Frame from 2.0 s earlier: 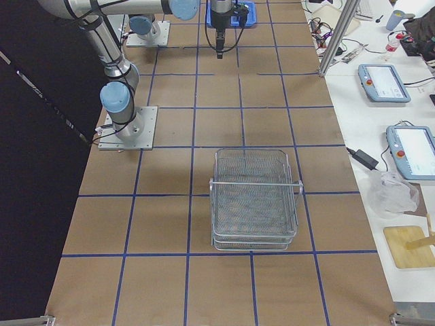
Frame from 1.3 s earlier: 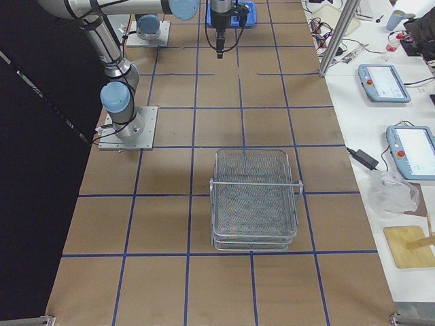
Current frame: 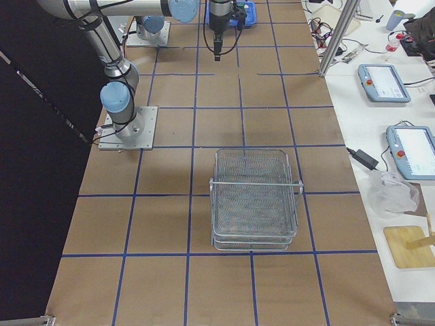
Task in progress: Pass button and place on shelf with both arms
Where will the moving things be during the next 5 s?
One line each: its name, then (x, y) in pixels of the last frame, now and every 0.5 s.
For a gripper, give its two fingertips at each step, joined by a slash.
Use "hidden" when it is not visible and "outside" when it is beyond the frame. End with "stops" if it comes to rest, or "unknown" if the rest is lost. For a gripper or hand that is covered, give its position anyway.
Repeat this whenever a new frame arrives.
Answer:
red push button: hidden hidden hidden hidden hidden (256, 1) (254, 6) (252, 13) (251, 20) hidden hidden
left gripper: (217, 61)/(217, 56) (217, 62)/(217, 57) (217, 63)/(217, 58) (217, 63)/(216, 58) (217, 59)/(215, 55) (217, 56)/(213, 52) (218, 49)/(211, 47) (219, 42)/(208, 42) (221, 35)/(207, 37) (223, 34)/(210, 35) (226, 32)/(213, 33)

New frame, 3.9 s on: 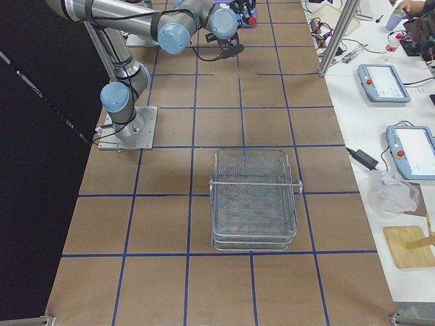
left gripper: (220, 35)/(207, 37) (223, 34)/(209, 35) (226, 32)/(212, 33) (228, 31)/(215, 31) (233, 27)/(220, 27) (238, 23)/(225, 23) stops
right gripper: (247, 20)/(251, 16) (243, 21)/(247, 17) (238, 21)/(242, 19) (234, 22)/(238, 20) (233, 21)/(237, 19) (231, 20)/(235, 18) stops

